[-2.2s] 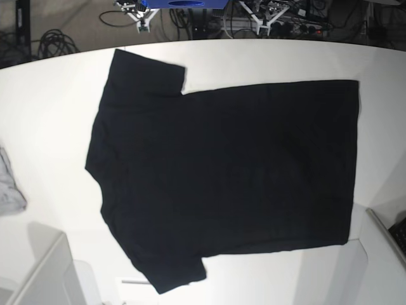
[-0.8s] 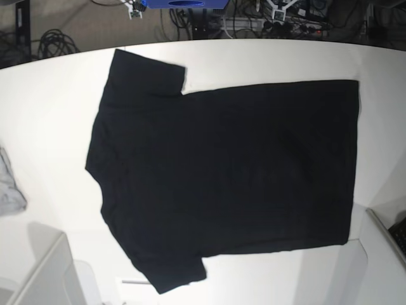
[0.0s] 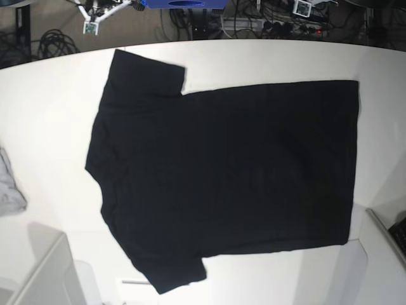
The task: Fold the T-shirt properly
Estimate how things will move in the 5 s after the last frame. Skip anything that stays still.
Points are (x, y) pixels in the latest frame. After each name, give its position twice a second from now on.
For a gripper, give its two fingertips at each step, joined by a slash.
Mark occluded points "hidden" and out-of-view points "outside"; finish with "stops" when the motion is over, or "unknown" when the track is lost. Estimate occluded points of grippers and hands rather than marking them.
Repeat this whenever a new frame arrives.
black T-shirt: (220, 170) (220, 170) (220, 170) (220, 170) (220, 170) (220, 170) (220, 170) (220, 170) (220, 167) (219, 158) (219, 150)
robot's left gripper: (295, 18)/(295, 18) (322, 46)/(322, 46) (348, 67)/(344, 67) (362, 66)/(345, 70) (379, 69)/(363, 74) (370, 69)/(356, 75) (366, 80)/(353, 87) (358, 89)/(344, 96) (350, 94)/(345, 96) (348, 83)/(347, 83) (350, 71)/(350, 71)
robot's right gripper: (102, 20)/(102, 20) (89, 63)/(88, 63) (101, 87)/(88, 79) (96, 95)/(84, 83) (122, 95)/(109, 85) (117, 86)/(116, 86) (117, 87)/(117, 86) (117, 87)/(117, 87) (117, 87)/(116, 86) (118, 77)/(118, 76) (116, 62)/(116, 61)

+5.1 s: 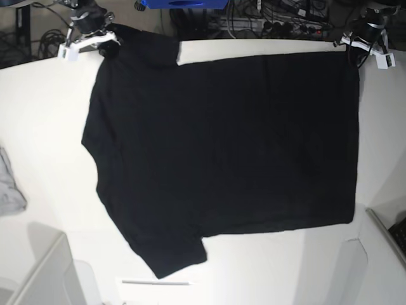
black T-shirt: (219, 148) (219, 148) (219, 148) (219, 150) (219, 159) (220, 166) (221, 170) (222, 173) stops
robot's left gripper: (350, 67)/(350, 67) (349, 70)/(348, 70) (351, 80)/(350, 80) (351, 89)/(351, 89) (356, 102)/(355, 102) (356, 105)/(356, 106) (358, 111)/(358, 112) (359, 121)/(359, 121) (360, 127)/(359, 128) (351, 129)/(350, 130) (353, 134)/(347, 137)
robot's right gripper: (108, 61)/(108, 60) (107, 68)/(106, 68) (105, 90)/(104, 90) (110, 107)/(110, 107) (113, 129)/(113, 129) (110, 141)/(110, 140) (109, 152)/(109, 152) (111, 161)/(111, 161) (114, 169)/(114, 169) (115, 168)/(115, 168) (118, 172)/(110, 163)

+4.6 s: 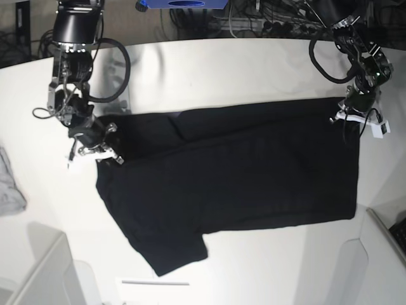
black T-shirt: (223, 175) (223, 175) (223, 175) (223, 175) (223, 175) (223, 175) (219, 172) (219, 152) (219, 140) (221, 127) (221, 123)
robot's left gripper: (347, 132)/(346, 132) (355, 132)/(345, 139) (387, 112)/(372, 123) (368, 90)/(356, 101) (364, 106)/(354, 119) (357, 114)/(347, 126) (352, 114)/(351, 115) (357, 95)/(356, 96) (356, 82)/(355, 83) (360, 74)/(359, 75) (360, 71)/(359, 71)
robot's right gripper: (115, 168)/(115, 168) (119, 173)/(110, 162) (102, 159)/(94, 149) (106, 129)/(97, 111) (99, 133)/(90, 116) (98, 143)/(90, 126) (88, 127)/(88, 126) (84, 108)/(83, 108) (82, 94)/(81, 93) (84, 78)/(84, 78) (84, 73)/(84, 73)

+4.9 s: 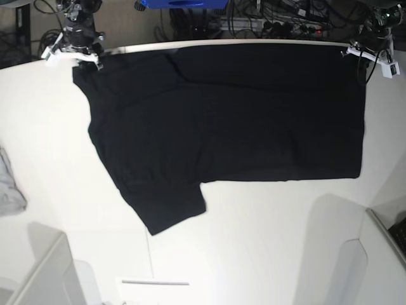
robot's left gripper: (360, 70)/(359, 71) (367, 70)/(355, 75) (400, 71)/(383, 83) (387, 109)/(366, 115) (376, 145)/(351, 144) (371, 161)/(347, 163) (382, 160)/(359, 161) (385, 161)/(362, 162) (385, 160)/(362, 161) (381, 159)/(358, 162) (368, 178)/(345, 180)
robot's right gripper: (84, 74)/(83, 73) (85, 76)/(80, 67) (57, 78)/(53, 66) (61, 138)/(56, 127) (71, 174)/(65, 163) (109, 210)/(101, 200) (126, 225)/(110, 212) (131, 219)/(113, 211) (144, 216)/(129, 211) (137, 210)/(137, 210) (137, 210)/(137, 210)

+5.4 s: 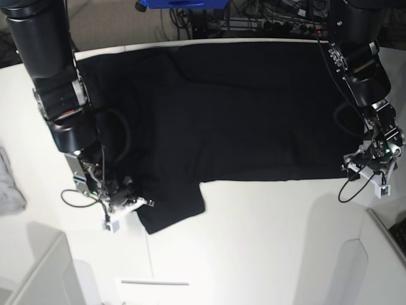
black T-shirt: (221, 123) (221, 123) (222, 123) (222, 122) (221, 120) (221, 118) (220, 115) (218, 110) (216, 98) (219, 94) (221, 90)
robot's left gripper: (371, 177)/(349, 182) (366, 172)/(345, 178) (356, 175)/(355, 176) (358, 175)/(357, 175) (360, 173)/(359, 173) (364, 167)/(363, 167) (357, 156)/(356, 156) (364, 144)/(363, 144) (363, 127)/(362, 126) (367, 112)/(366, 111) (369, 104)/(368, 104)
robot's right gripper: (136, 210)/(136, 209) (136, 209)/(136, 209) (136, 209)/(136, 209) (141, 215)/(141, 215) (135, 215)/(135, 215) (131, 204)/(131, 204) (132, 197)/(132, 197) (119, 187)/(118, 187) (111, 170)/(111, 170) (106, 148)/(106, 148) (111, 129)/(111, 129)

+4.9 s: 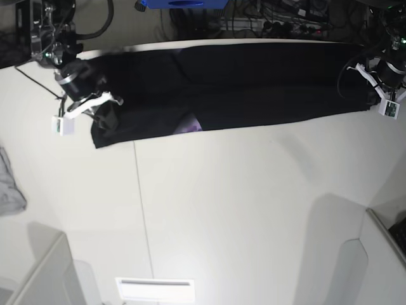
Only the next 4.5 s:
black T-shirt: (221, 90) (221, 89) (221, 89) (221, 88) (220, 87) (217, 86) (216, 88) (217, 90) (217, 106) (217, 106)
robot's left gripper: (369, 104)/(368, 104) (367, 96)/(366, 95) (368, 97)/(367, 97) (366, 91)/(365, 91) (361, 85)/(359, 84) (373, 90)/(348, 80) (349, 87)/(349, 87) (348, 89)/(348, 89) (344, 108)/(343, 108) (348, 116)/(348, 116)
robot's right gripper: (109, 133)/(109, 133) (110, 115)/(109, 114) (99, 116)/(98, 116) (101, 104)/(101, 104) (103, 94)/(102, 93) (92, 92)/(80, 84) (94, 113)/(94, 112) (93, 111)/(92, 111) (91, 123)/(91, 123) (90, 152)/(90, 152)

